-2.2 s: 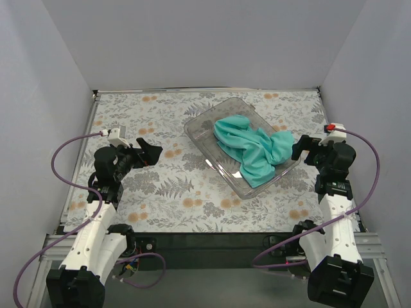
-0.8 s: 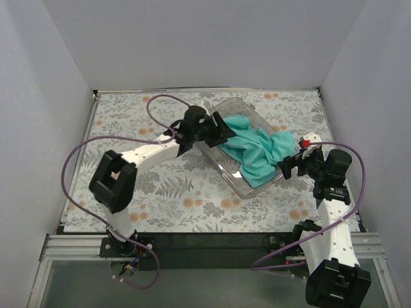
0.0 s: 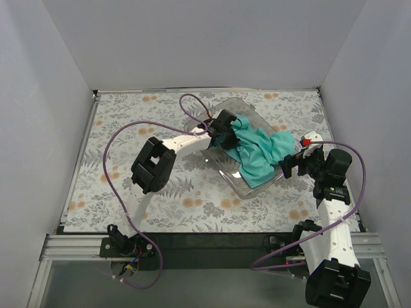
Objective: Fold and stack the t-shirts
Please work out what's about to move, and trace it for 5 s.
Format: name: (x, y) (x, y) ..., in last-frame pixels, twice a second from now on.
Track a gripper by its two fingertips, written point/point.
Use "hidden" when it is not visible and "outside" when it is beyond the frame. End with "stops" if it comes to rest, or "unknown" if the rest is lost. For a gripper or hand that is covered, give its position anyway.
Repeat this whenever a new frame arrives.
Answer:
teal t-shirt: (254, 148) (219, 127) (201, 132) (194, 157) (187, 181) (186, 185) stops
clear plastic bin: (241, 148) (241, 148) (241, 148) (241, 148) (241, 148) (248, 140) (255, 130) (265, 122) (285, 121) (304, 120) (308, 119)
robot's left gripper: (237, 146)/(240, 145) (235, 97)/(237, 97) (194, 81)/(197, 83) (182, 146)/(185, 147) (168, 159)/(191, 162) (143, 162)/(168, 165) (141, 162)/(166, 165) (141, 162)/(167, 165) (141, 162)/(166, 165) (141, 162)/(166, 165) (154, 162)/(178, 167)
robot's right gripper: (280, 160)/(301, 150) (280, 160)/(301, 150) (279, 160)/(301, 150) (279, 161)/(301, 150) (265, 169)/(279, 151) (230, 182)/(235, 160) (228, 179)/(231, 170) (257, 146)/(259, 145) (271, 138)/(273, 138) (276, 135)/(282, 134) (260, 124)/(281, 113)

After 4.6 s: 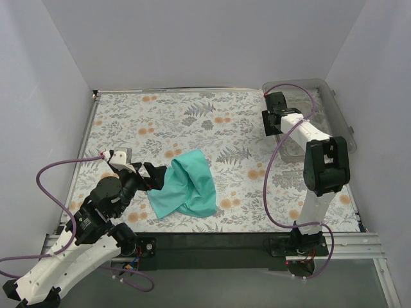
teal t-shirt: (186, 185) (186, 185) (186, 185) (192, 185) (207, 184) (222, 182) (222, 182) (222, 182) (223, 182) (220, 166) (206, 160)
robot's left gripper: (141, 162)/(167, 165) (164, 167)/(187, 170) (167, 173)/(188, 169) (165, 180)/(183, 172) (165, 182)/(184, 175) (173, 202)/(193, 195) (187, 210)/(198, 204) (194, 210)/(198, 208) (193, 194)/(195, 194) (176, 141)/(178, 140) (137, 127)/(139, 126)
robot's right gripper: (273, 133)/(283, 131) (251, 133)/(267, 114) (223, 181)/(224, 162) (208, 177)/(208, 174) (240, 161)/(240, 160) (257, 172)/(258, 170) (256, 172)/(257, 171) (256, 173)/(257, 171) (256, 171)/(256, 170) (257, 144)/(257, 143) (256, 136)/(257, 134)

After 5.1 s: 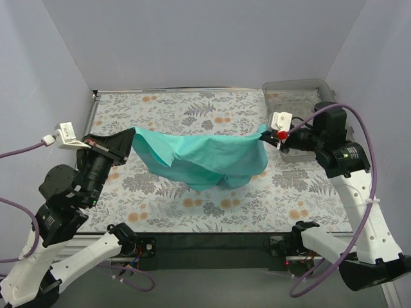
teal t-shirt: (203, 158) (191, 177) (203, 170) (202, 171) (201, 171) (200, 164) (200, 151) (199, 157) (199, 172) stops
robot's left gripper: (132, 127)/(134, 126) (131, 115)/(132, 114) (158, 132)/(160, 131) (157, 135)/(159, 133) (158, 133)/(160, 131) (155, 131)/(157, 130) (142, 75)/(144, 74) (161, 155)/(162, 155) (155, 182)/(166, 171) (156, 167)/(169, 154) (159, 152)/(172, 143)
robot's right gripper: (255, 136)/(256, 134) (242, 148)/(243, 147) (235, 140)/(237, 138) (240, 147)/(247, 133) (243, 168)/(248, 154) (239, 154)/(239, 153) (251, 77)/(252, 76) (252, 186)/(252, 185) (253, 193)/(251, 177) (227, 154)/(232, 145) (224, 152)/(230, 144)

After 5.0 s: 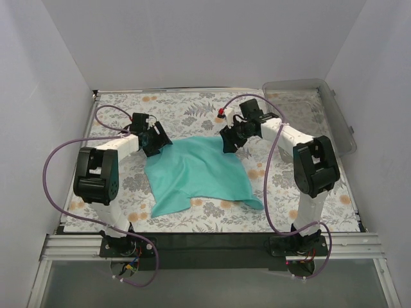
teal t-shirt: (198, 173) (198, 173) (207, 181) (213, 187) (213, 187) (213, 187) (213, 187) (213, 187) (213, 187) (206, 184) (199, 181)
robot's left gripper: (160, 152)/(172, 143) (165, 143)/(167, 142) (164, 166)/(166, 165) (159, 179)/(169, 171) (157, 173)/(169, 165) (160, 173)/(172, 166) (165, 156)/(178, 151) (184, 149)/(193, 148) (182, 155)/(184, 155) (153, 137)/(156, 137) (128, 130)/(130, 129)
robot's right gripper: (224, 151)/(230, 144) (222, 149)/(225, 146) (228, 154)/(228, 153) (243, 208)/(240, 195) (243, 172)/(246, 163) (241, 171)/(245, 164) (244, 170)/(248, 163) (247, 168)/(251, 162) (248, 168)/(252, 162) (246, 173)/(249, 166) (236, 183)/(238, 174)

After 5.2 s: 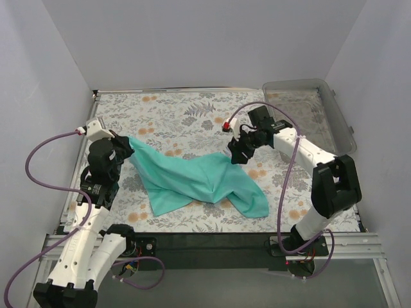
teal t-shirt: (196, 180) (200, 184) (202, 181) (203, 179) stops
robot's left gripper: (125, 138)/(127, 136) (129, 150)/(132, 148) (130, 151)/(133, 150) (123, 143)/(126, 142) (124, 135)/(127, 134) (150, 164)/(151, 163) (154, 170)/(155, 169) (154, 170)/(156, 168) (154, 170)/(156, 168) (152, 164)/(154, 163) (152, 167)/(154, 165)
robot's right gripper: (231, 162)/(235, 153) (220, 157)/(224, 151) (219, 155)/(219, 154) (248, 125)/(249, 125) (252, 144)/(253, 143) (258, 199)/(258, 193) (253, 179)/(258, 173) (246, 177)/(251, 174) (246, 177)/(246, 177) (250, 158)/(253, 154) (245, 179)/(248, 170)

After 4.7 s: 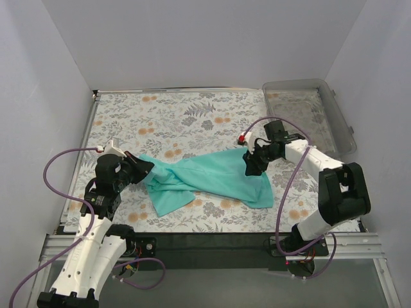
teal t-shirt: (204, 178) (204, 179) (204, 179) (204, 179) (204, 179) (204, 179) (205, 178) (205, 166) (203, 155) (194, 129) (198, 153)
robot's left gripper: (152, 164)/(154, 163) (152, 168)/(154, 166) (153, 168)/(154, 166) (153, 168)/(154, 166) (153, 168)/(155, 167) (153, 168)/(155, 167) (150, 162)/(151, 160) (130, 134)/(132, 132) (116, 129)/(118, 127) (89, 107)/(91, 106) (32, 103)/(34, 103)
robot's right gripper: (246, 174)/(248, 167) (244, 181)/(248, 172) (245, 174)/(247, 169) (244, 174)/(248, 165) (245, 175)/(247, 170) (246, 173)/(246, 172) (250, 155)/(251, 154) (261, 130)/(262, 128) (281, 110)/(282, 108) (304, 74)/(306, 73) (333, 64)/(336, 61)

